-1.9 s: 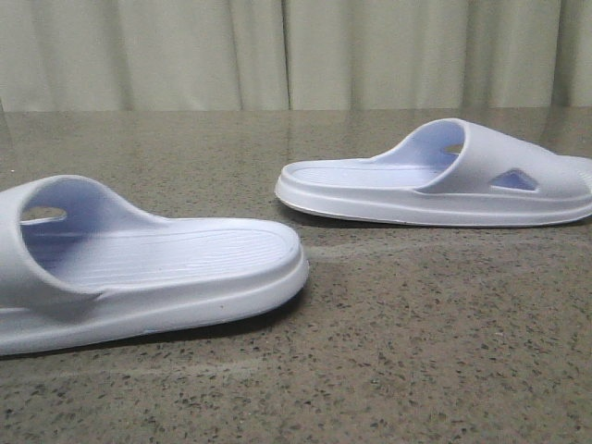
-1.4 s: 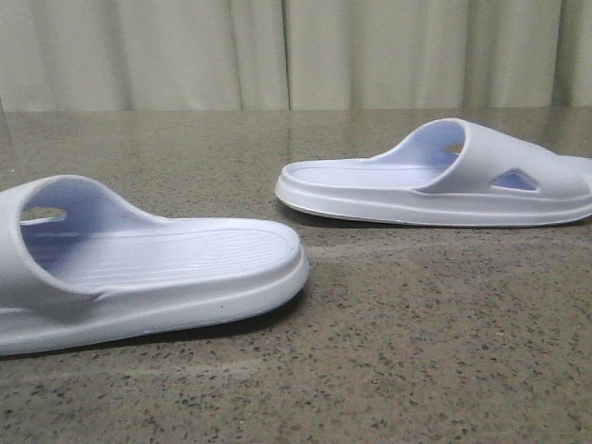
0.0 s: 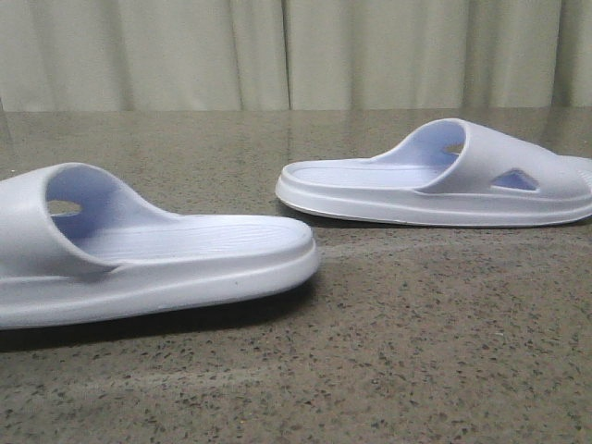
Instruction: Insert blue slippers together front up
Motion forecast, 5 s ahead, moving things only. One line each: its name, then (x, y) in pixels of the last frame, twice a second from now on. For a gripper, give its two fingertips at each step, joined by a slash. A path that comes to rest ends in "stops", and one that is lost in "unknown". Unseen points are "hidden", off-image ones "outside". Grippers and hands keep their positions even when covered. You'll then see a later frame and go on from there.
pale blue slipper: (141, 252) (146, 169) (151, 104) (155, 107) (155, 108) (156, 110) (156, 111) (156, 123) (160, 124) (162, 123) (160, 134)
right gripper: outside outside outside outside (583, 150)/(590, 61) (578, 158)/(590, 66) (573, 163)/(587, 68) (569, 160)/(584, 65) (553, 154)/(566, 62) (551, 159)/(553, 66) (563, 158)/(555, 60)

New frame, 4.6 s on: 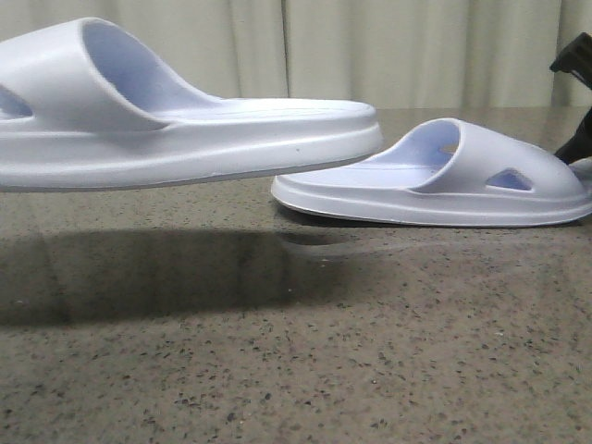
pale blue slipper: (163, 123) (159, 136) (157, 144) (155, 135) (157, 97) (180, 75) (208, 35) (204, 44) (180, 79) (175, 92) (206, 66)
pale blue slipper: (438, 180) (440, 169) (440, 162) hidden (379, 31) (364, 19) hidden (273, 4) (304, 21) (325, 28) (329, 16)
right gripper: (552, 161)/(551, 68) (566, 157)/(557, 58) (574, 155)/(560, 52) outside outside outside outside outside outside outside outside

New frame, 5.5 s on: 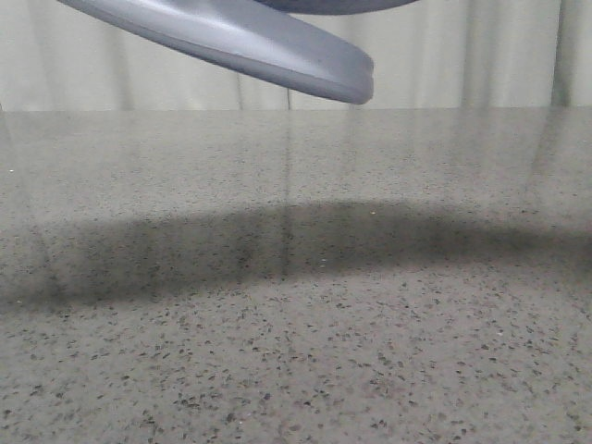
pale blue slipper: (236, 39) (217, 48) (276, 35) (295, 20) (190, 122) (205, 174) (207, 197) (209, 207) stops
pale blue slipper: (333, 5) (360, 15) hidden hidden (372, 86) (359, 132) (353, 156) (347, 164) stops
left gripper: outside outside outside outside (9, 31)/(0, 79) (59, 119)/(42, 155) (79, 115)/(43, 191) (66, 82)/(16, 155) outside outside outside
right gripper: outside (495, 28)/(504, 0) (525, 14)/(537, 0) outside outside outside outside outside outside outside outside

